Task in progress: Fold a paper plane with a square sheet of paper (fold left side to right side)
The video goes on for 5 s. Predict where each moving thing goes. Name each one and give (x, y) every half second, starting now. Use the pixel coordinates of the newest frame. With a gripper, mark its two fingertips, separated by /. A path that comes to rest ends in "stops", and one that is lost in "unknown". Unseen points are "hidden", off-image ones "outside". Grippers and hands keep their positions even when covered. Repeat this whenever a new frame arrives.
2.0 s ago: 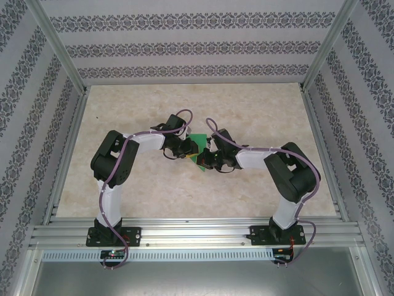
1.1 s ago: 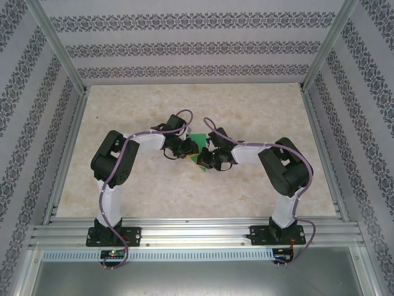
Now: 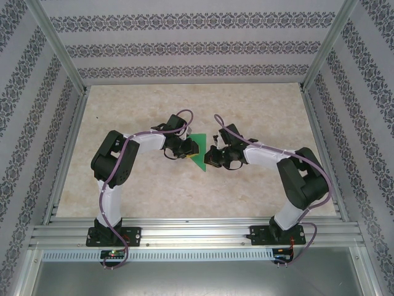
robot's left gripper: (193, 155)/(197, 153) (193, 155)/(198, 153) (191, 153)/(196, 152) (198, 163)/(203, 161) (200, 162)/(203, 161) (193, 162)/(195, 161) (199, 159)/(200, 159) (200, 162)/(200, 162) (199, 162)/(199, 162) (192, 157)/(192, 156) (181, 149)/(183, 148)

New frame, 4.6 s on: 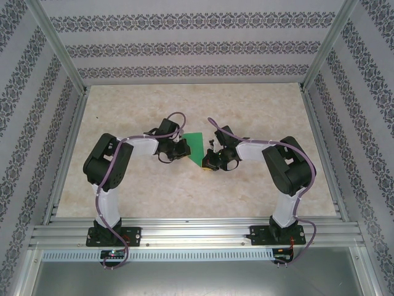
robot's left gripper: (188, 154)/(189, 154) (180, 149)/(183, 147) (169, 141)/(177, 137) (175, 151)/(182, 146) (178, 154)/(186, 149) (183, 152)/(192, 147) (190, 150)/(193, 148) (191, 151)/(192, 150) (192, 149)/(193, 148) stops
robot's right gripper: (203, 168)/(203, 168) (203, 168)/(203, 168) (203, 153)/(208, 154) (198, 149)/(205, 149) (200, 152)/(201, 152) (203, 151)/(203, 151) (202, 151)/(203, 151) (206, 153)/(213, 152) (197, 165)/(204, 161) (198, 163)/(205, 159) (199, 162)/(204, 159)

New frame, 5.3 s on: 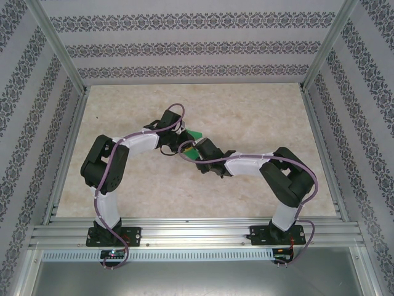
robot's left gripper: (192, 147)/(195, 146) (185, 149)/(193, 144) (176, 138)/(185, 132) (180, 148)/(185, 144) (189, 153)/(194, 149) stops

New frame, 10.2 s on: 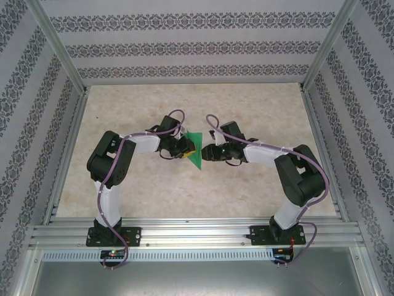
robot's left gripper: (191, 153)/(194, 151) (191, 153)/(194, 151) (191, 153)/(194, 151) (191, 153)/(195, 151) (191, 153)/(195, 151) (191, 153)/(195, 151) (191, 153)/(195, 151) (191, 153)/(195, 150) (191, 150)/(195, 147) (196, 145)/(198, 143) (195, 148)/(198, 147)
robot's right gripper: (201, 156)/(207, 156) (198, 142)/(202, 144) (197, 144)/(199, 145) (198, 145)/(198, 145) stops

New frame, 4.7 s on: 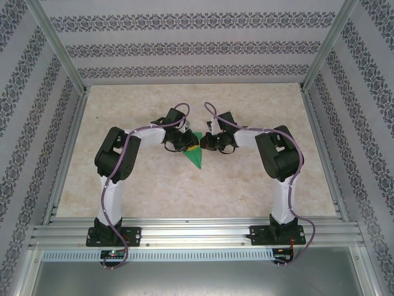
robot's right gripper: (200, 147)/(200, 147) (199, 146)/(201, 147) (202, 137)/(206, 138) (193, 158)/(196, 159) (194, 161)/(197, 162) (194, 165)/(197, 166) (197, 169)/(199, 169) (200, 174)/(202, 174) (199, 164)/(202, 164) stops

